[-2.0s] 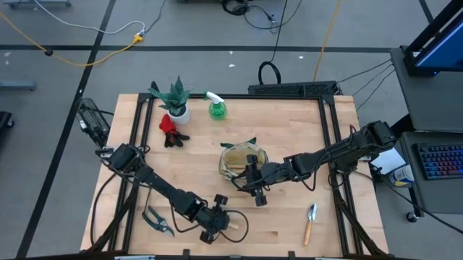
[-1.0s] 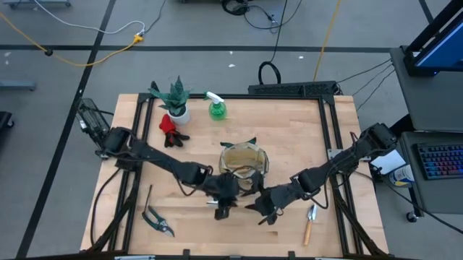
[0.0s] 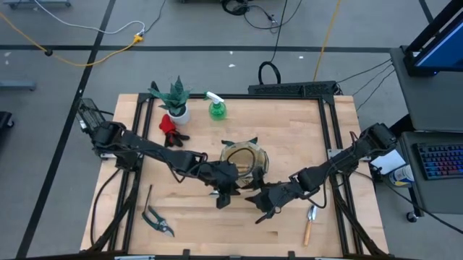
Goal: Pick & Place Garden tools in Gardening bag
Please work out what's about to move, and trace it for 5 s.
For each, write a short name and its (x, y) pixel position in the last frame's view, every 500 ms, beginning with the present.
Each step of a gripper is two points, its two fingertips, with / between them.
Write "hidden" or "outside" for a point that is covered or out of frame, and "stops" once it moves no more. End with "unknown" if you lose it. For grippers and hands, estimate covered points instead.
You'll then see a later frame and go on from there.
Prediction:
wooden-handled garden tool: (230, 191) (231, 187) (231, 187) (231, 187) (231, 188) (232, 187) (233, 184) (237, 173) (240, 164) stops
robot's left gripper: (239, 189)/(240, 193) (242, 183)/(242, 186) (242, 182)/(242, 186) (242, 183)/(241, 187) (241, 183)/(241, 188) (242, 180)/(241, 189) (240, 170)/(239, 183) (221, 165)/(217, 179) (221, 160)/(218, 173) (228, 161)/(225, 173) (227, 164)/(226, 170)
robot's right gripper: (245, 199)/(242, 189) (243, 187)/(242, 183) (243, 185)/(242, 182) (243, 188)/(242, 184) (242, 190)/(242, 187) (243, 191)/(242, 188) (243, 191)/(242, 188) (245, 179)/(245, 175) (251, 164)/(252, 160) (248, 163)/(249, 160) (247, 166)/(247, 163)

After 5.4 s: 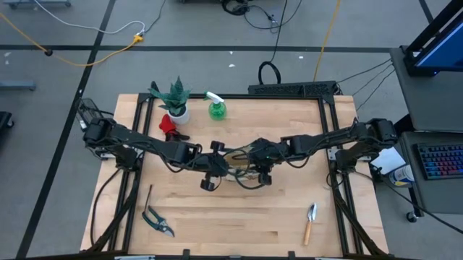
robot's right gripper: (250, 168)/(250, 165) (254, 168)/(254, 164) (253, 168)/(253, 160) (251, 168)/(251, 158) (252, 164)/(252, 154) (262, 192)/(261, 183) (282, 214)/(285, 208) (306, 231)/(314, 229) (306, 236)/(314, 234) (302, 233)/(309, 230) (306, 228)/(308, 227)

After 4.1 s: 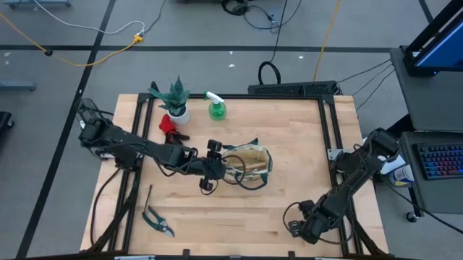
narrow wooden-handled trowel: hidden hidden hidden (283, 199) (270, 189) (258, 178) (250, 162) (248, 153) (247, 150) (246, 147) (245, 146)
robot's left gripper: (226, 160)/(225, 167) (226, 157)/(225, 165) (225, 158)/(223, 165) (225, 159)/(224, 167) (225, 164)/(224, 171) (231, 164)/(231, 172) (236, 162)/(238, 170) (243, 152)/(246, 160) (243, 148)/(246, 156) (245, 142)/(248, 150) (248, 141)/(250, 149)
robot's right gripper: (305, 236)/(313, 234) (303, 231)/(309, 229) (305, 227)/(308, 226) (283, 210)/(284, 208) (268, 202)/(268, 199) (260, 184)/(260, 181) (249, 163)/(250, 160) (245, 156)/(246, 153) (243, 148)/(245, 145) stops

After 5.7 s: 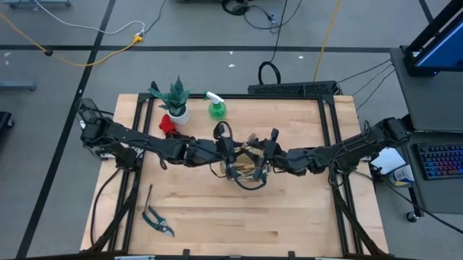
narrow wooden-handled trowel: (245, 147) (244, 151) (243, 155) (243, 156) (243, 157) (244, 157) (242, 159) (239, 160) (237, 162) (237, 165) (237, 167)
robot's left gripper: (247, 145)/(248, 148) (243, 147)/(244, 151) (240, 159)/(241, 163) (237, 163)/(237, 166) (240, 156)/(240, 160) (234, 161)/(233, 164) (228, 164)/(228, 167) (226, 171)/(225, 174) (226, 168)/(225, 171) (227, 167)/(226, 170) (231, 164)/(229, 170)
robot's right gripper: (241, 148)/(244, 143) (242, 153)/(247, 144) (245, 156)/(250, 148) (248, 167)/(253, 158) (248, 168)/(252, 159) (248, 168)/(252, 159) (248, 168)/(253, 159) (248, 163)/(252, 154) (252, 157)/(256, 149) (251, 163)/(253, 153) (251, 167)/(253, 157)

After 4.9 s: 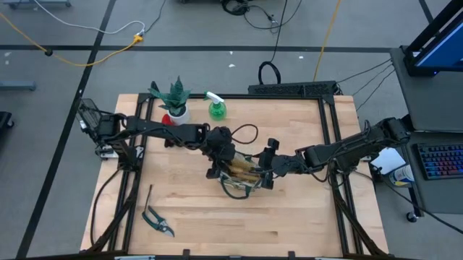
robot's left gripper: (231, 165)/(229, 170) (231, 162)/(230, 168) (233, 162)/(231, 168) (233, 162)/(231, 168) (232, 162)/(231, 167) (231, 160)/(230, 166) (215, 156)/(214, 163) (186, 171)/(185, 177) (175, 188)/(173, 195) (161, 203)/(158, 210) (157, 213)/(154, 219)

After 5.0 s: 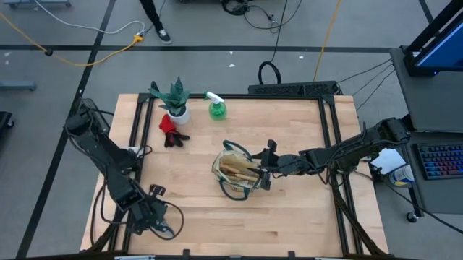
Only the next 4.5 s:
green pruning shears: (158, 222) (158, 222) (158, 222) (169, 216) (180, 210) (192, 204) (204, 199) (216, 194) (224, 185) (229, 173)
robot's left gripper: (157, 213)/(154, 219) (155, 211)/(152, 217) (158, 209)/(155, 215) (158, 211)/(156, 213) (174, 207)/(173, 209) (190, 196)/(189, 198) (207, 189)/(206, 191) (216, 186)/(215, 189) (222, 175)/(222, 178) (230, 163)/(230, 167)

